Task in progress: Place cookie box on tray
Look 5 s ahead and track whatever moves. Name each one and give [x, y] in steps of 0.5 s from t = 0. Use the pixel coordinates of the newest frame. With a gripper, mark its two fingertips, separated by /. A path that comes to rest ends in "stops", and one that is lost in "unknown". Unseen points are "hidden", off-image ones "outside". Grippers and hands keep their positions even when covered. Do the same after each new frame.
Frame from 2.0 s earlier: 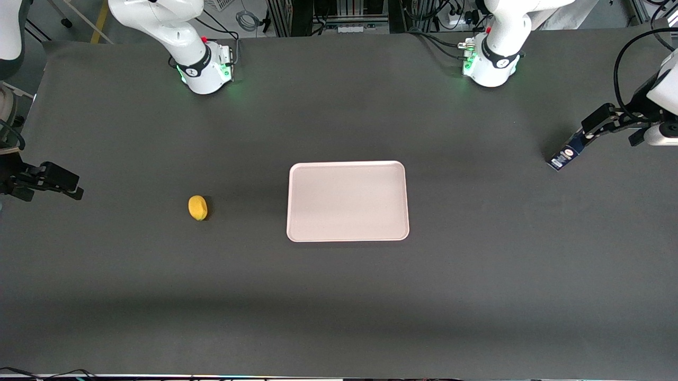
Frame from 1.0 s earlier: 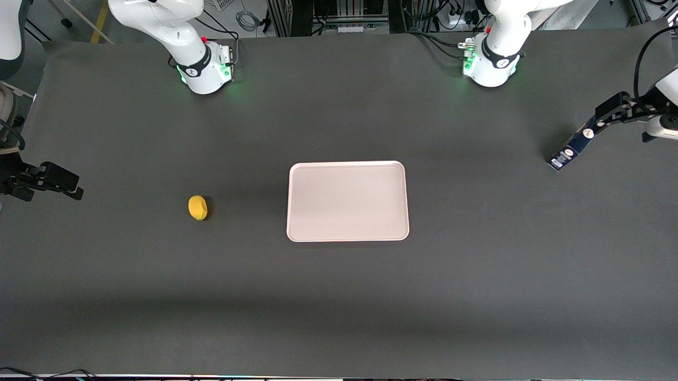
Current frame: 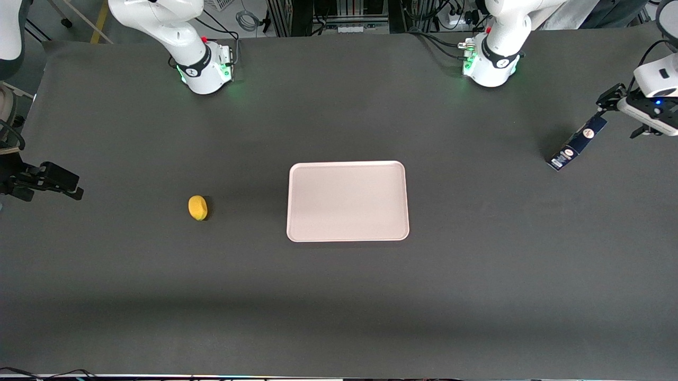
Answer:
dark blue cookie box: [577, 143] [577, 143] [577, 143] [577, 143] [577, 143] [577, 143] [576, 143] [576, 143] [561, 154] [520, 161] [459, 159]
right gripper: [596, 103]/[607, 116] [583, 113]/[598, 128] [577, 116]/[595, 132] [570, 123]/[592, 139] [567, 130]/[589, 147] [567, 134]/[586, 147] [571, 135]/[581, 144] [572, 135]/[581, 144] [559, 144]/[568, 151] [518, 149]/[529, 153] [456, 148]/[469, 151]

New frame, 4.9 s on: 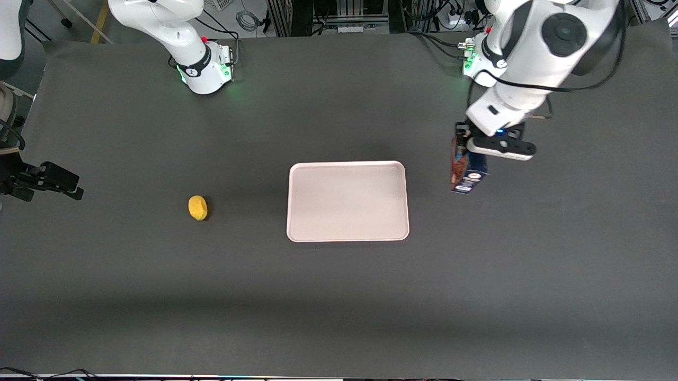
dark blue cookie box: [469, 158] [417, 165] [396, 181] [391, 191] stops
right gripper: [467, 146]/[480, 149] [412, 158]/[426, 159] [390, 177]/[404, 178] [385, 189]/[398, 190] [386, 193]/[400, 194] [378, 192]/[403, 194] [374, 192]/[406, 195] [378, 195]/[408, 198] [449, 181]/[466, 190] [540, 156]/[545, 172] [582, 131]/[584, 149]

